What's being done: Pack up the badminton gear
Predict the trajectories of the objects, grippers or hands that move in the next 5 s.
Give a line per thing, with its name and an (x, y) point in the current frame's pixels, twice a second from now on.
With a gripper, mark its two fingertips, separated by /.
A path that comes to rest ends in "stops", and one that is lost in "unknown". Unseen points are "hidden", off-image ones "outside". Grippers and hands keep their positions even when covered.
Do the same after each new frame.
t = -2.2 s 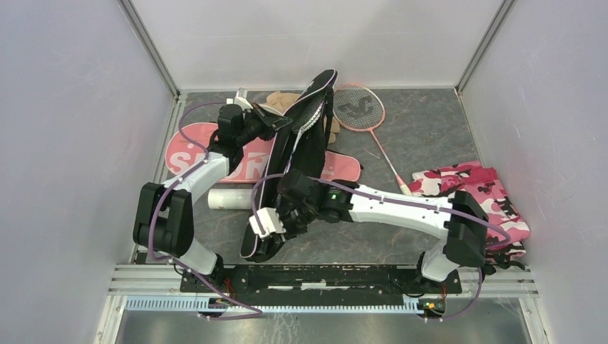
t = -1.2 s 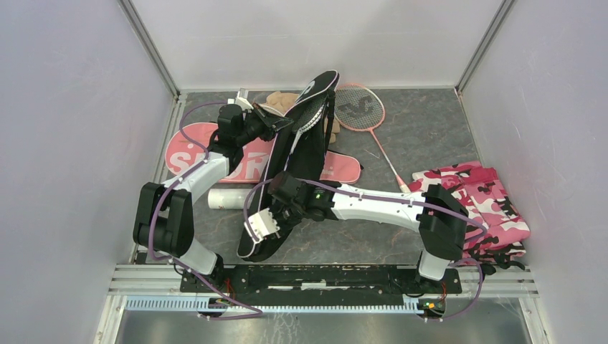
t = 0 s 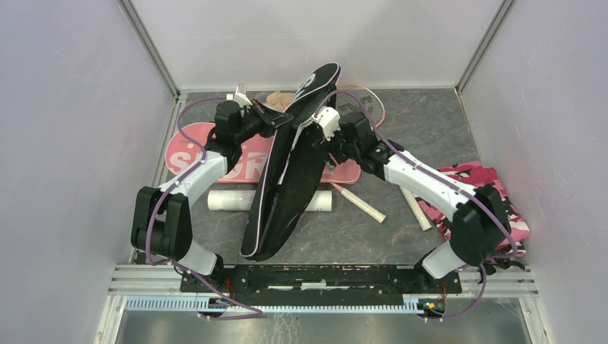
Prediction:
black racket bag: (294, 162) (296, 162) (305, 160) (329, 149) (345, 151) (354, 164) (355, 180) (355, 191) (355, 192) (355, 191) (352, 187)
robot's left gripper: (292, 116)/(292, 116) (295, 117)/(295, 117) (305, 117)/(305, 117) (325, 126)/(331, 128) (322, 124)/(336, 137) (307, 119)/(315, 150) (305, 130)/(297, 162) (311, 131)/(298, 159) (308, 130)/(294, 156) (307, 138)/(295, 155) (297, 144)/(297, 144)
robot's right gripper: (323, 156)/(337, 141) (318, 161)/(326, 154) (327, 149)/(327, 149) (335, 138)/(335, 138) (347, 134)/(347, 134) (354, 140)/(354, 140) (351, 150)/(351, 150) (341, 159)/(341, 159) (339, 161)/(339, 161) stops

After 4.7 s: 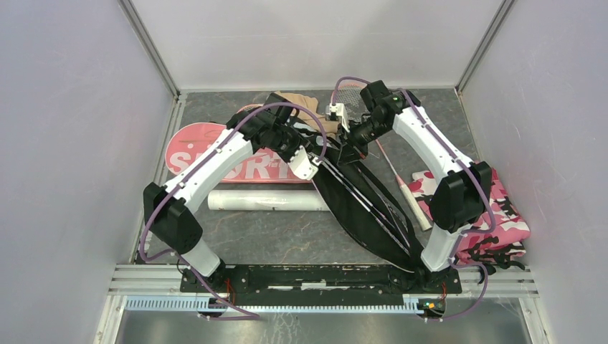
black racket bag: (354, 190) (350, 184) (314, 163) (314, 165) (315, 167) (318, 169) (319, 170) (322, 173) (329, 177) (334, 178) (337, 177)
robot's left gripper: (303, 142)/(298, 150) (289, 143)/(289, 143) (262, 126)/(262, 126) (268, 131)/(268, 131) (273, 137)/(273, 137) (282, 143)/(282, 143) (284, 143)/(285, 147) (285, 134)/(286, 153) (292, 153)/(291, 172) (279, 152)/(277, 170) (278, 149)/(275, 168)
robot's right gripper: (338, 163)/(338, 163) (338, 169)/(338, 162) (345, 163)/(350, 139) (344, 170)/(349, 143) (344, 182)/(349, 156) (331, 175)/(333, 161) (332, 165)/(332, 165) (343, 167)/(343, 167) (348, 172)/(348, 172) (355, 173)/(355, 173) (358, 173)/(358, 173)

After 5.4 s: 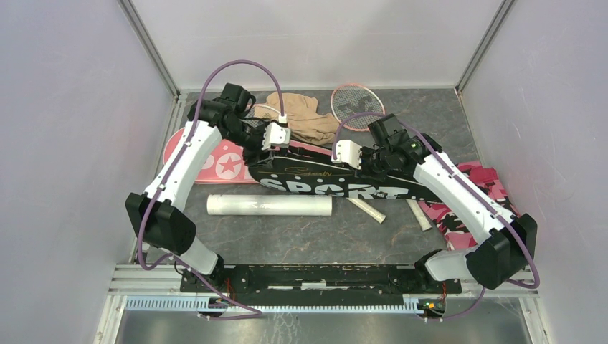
robot's left gripper: (275, 149)/(273, 167) (293, 143)/(292, 166) (301, 147)/(300, 164) (279, 158)/(278, 172) (287, 159)/(285, 171) (299, 160)/(299, 166) (301, 148)/(302, 153) (296, 143)/(299, 146) (287, 133)/(290, 134) (282, 129)/(284, 130) (306, 125)/(309, 146)

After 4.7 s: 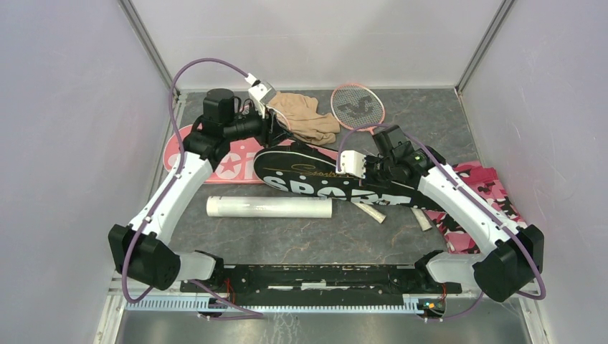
robot's left gripper: (288, 127)/(294, 134) (314, 139)/(312, 161) (314, 149)/(308, 170) (300, 146)/(295, 165) (302, 143)/(296, 165) (320, 149)/(311, 171) (310, 155)/(304, 169) (293, 154)/(290, 164) (296, 151)/(291, 168) (319, 150)/(311, 171) (313, 157)/(308, 170)

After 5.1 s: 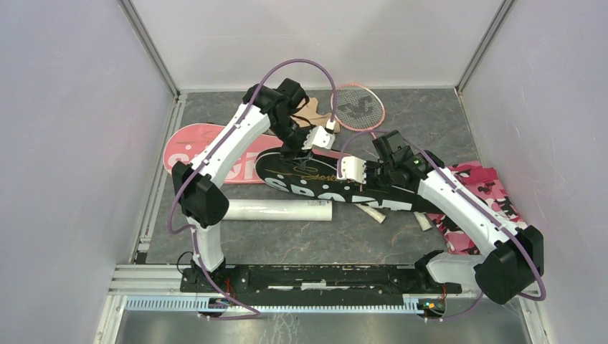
black racket bag: (349, 181) (349, 182) (349, 182) (350, 180) (352, 178) (354, 176) (356, 175) (360, 177) stops
robot's left gripper: (310, 156)/(305, 168) (300, 154)/(297, 163) (297, 156)/(295, 162) (298, 157)/(296, 163) (305, 160)/(303, 166) (308, 155)/(308, 160) stops
robot's right gripper: (368, 184)/(368, 184) (368, 184)/(368, 184) (368, 184)/(368, 184) (371, 175)/(371, 175) (377, 173)/(377, 173) (373, 166)/(377, 148) (329, 150)/(333, 135) (307, 158)/(310, 144) stops

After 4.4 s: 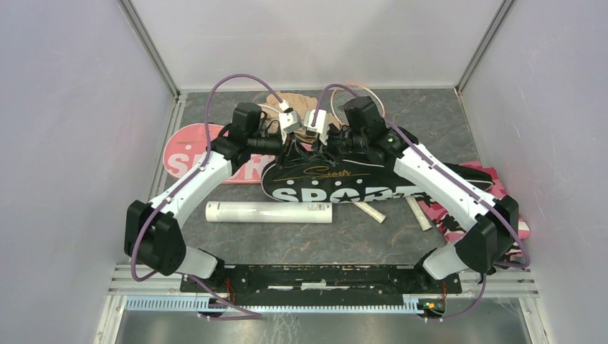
black racket bag: (361, 177) (361, 177) (360, 178) (359, 178) (351, 174) (343, 171) (332, 164) (320, 155) (310, 152) stops
robot's left gripper: (311, 156)/(312, 160) (310, 157)/(311, 161) (310, 157)/(311, 162) (310, 158)/(310, 163) (307, 156)/(307, 161) (299, 149)/(299, 154) (288, 141)/(288, 146) (272, 129)/(273, 134) (257, 130)/(258, 135) stops
robot's right gripper: (310, 157)/(311, 148) (306, 154)/(308, 144) (307, 154)/(307, 151) (309, 154)/(309, 154) (323, 153)/(323, 153) (347, 153)/(347, 153) (375, 156)/(375, 156) (408, 155)/(408, 155) (437, 161)/(437, 161) (437, 166)/(437, 166) (438, 167)/(438, 167)

